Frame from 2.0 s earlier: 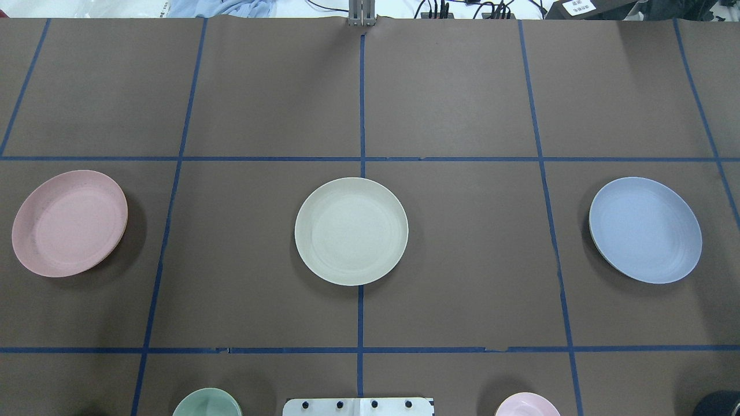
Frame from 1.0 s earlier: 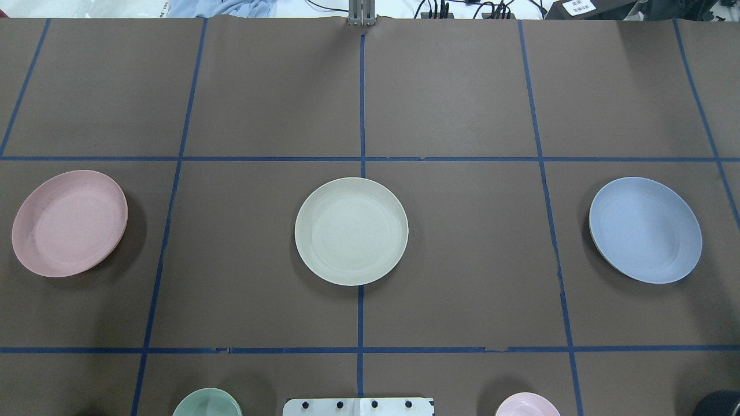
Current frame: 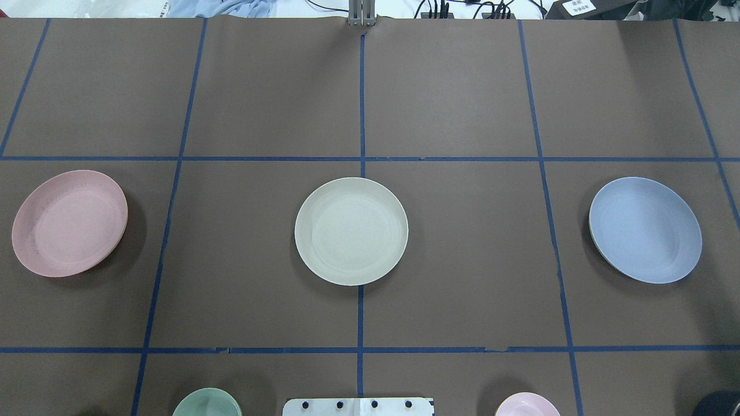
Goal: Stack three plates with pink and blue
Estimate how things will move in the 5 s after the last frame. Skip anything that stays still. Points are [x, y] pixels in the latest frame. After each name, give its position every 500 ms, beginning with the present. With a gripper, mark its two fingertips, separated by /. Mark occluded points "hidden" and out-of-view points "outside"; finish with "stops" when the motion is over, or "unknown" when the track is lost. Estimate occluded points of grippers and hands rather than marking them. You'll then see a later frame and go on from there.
pink plate: [69, 223] [69, 223] [69, 223] [69, 223] [69, 223] [99, 225] [119, 222] [241, 187] [306, 199] [341, 221] [352, 231]
robot's left gripper: outside outside [0, 183]/[34, 196] [17, 208]/[52, 218] [39, 214]/[60, 220] [65, 207]/[66, 208] [94, 193]/[95, 193] [182, 167]/[184, 168] [272, 202]/[274, 202] [301, 225]/[302, 225] [293, 224]/[312, 224]

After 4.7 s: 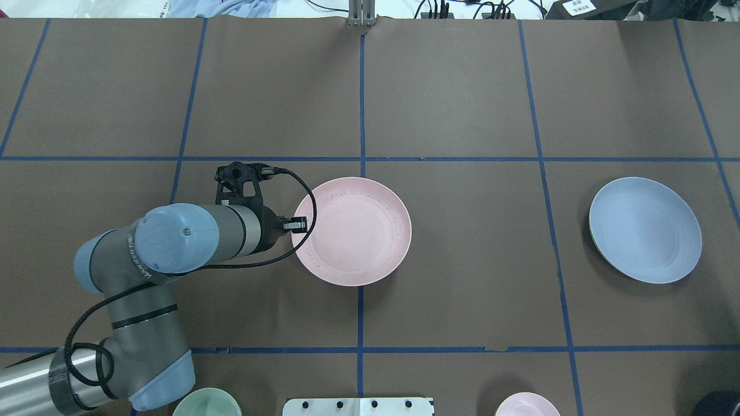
blue plate: [645, 230] [645, 230] [645, 230] [645, 230] [645, 230] [637, 235] [590, 210] [486, 182] [386, 203] [362, 223] [356, 229]
robot's left gripper: [302, 227]/[306, 227] [275, 218]/[307, 222] [230, 215]/[274, 226] [228, 215]/[272, 226] [228, 215]/[272, 226] [228, 215]/[272, 226] [228, 215]/[272, 226] [228, 214]/[272, 225] [197, 178]/[240, 195] [176, 166]/[218, 184] [176, 167]/[219, 184]
robot's right gripper: outside outside [700, 208]/outside [688, 230]/[724, 228] [680, 238]/[709, 236] [686, 235]/[689, 235] [654, 206]/[656, 206] [545, 174]/[546, 175] [435, 207]/[437, 208] [408, 224]/[420, 226] [408, 188]/[449, 196]

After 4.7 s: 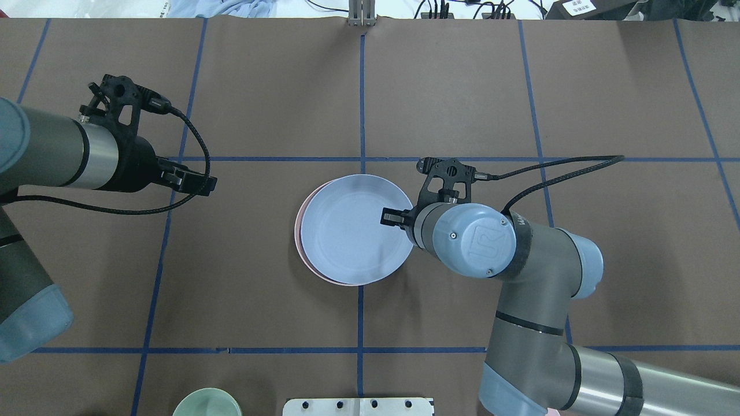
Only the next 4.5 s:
robot's left gripper: [176, 166]/[218, 184] [175, 170]/[217, 184] [136, 161]/[180, 174] [39, 117]/[85, 136] outside outside outside outside stops
robot's right gripper: [398, 215]/[423, 220] [437, 163]/[484, 168] [577, 129]/[625, 121] outside outside outside stops

